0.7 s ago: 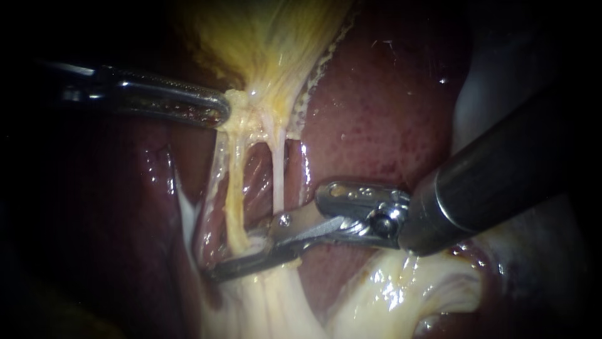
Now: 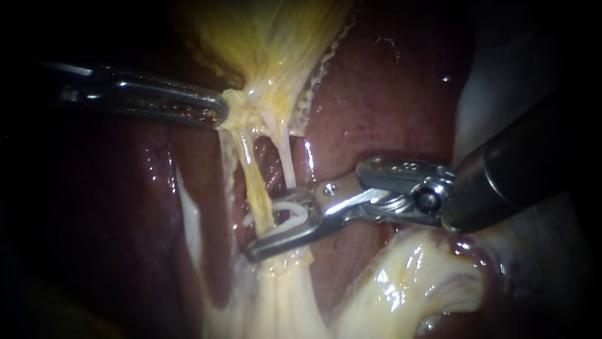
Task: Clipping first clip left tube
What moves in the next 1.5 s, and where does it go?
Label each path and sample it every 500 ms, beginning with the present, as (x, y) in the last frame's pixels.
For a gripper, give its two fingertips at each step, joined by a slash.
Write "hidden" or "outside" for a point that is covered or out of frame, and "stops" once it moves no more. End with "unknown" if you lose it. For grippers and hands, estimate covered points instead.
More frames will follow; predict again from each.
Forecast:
white surgical clip: (278, 220) (271, 244) (254, 264) (250, 262)
yellow tubular duct: (255, 188) (252, 196) (245, 202) (246, 202)
right clip applier: (246, 255)/(245, 222) (244, 285)/(236, 243) (226, 300)/(216, 264) (213, 286)/(213, 271)

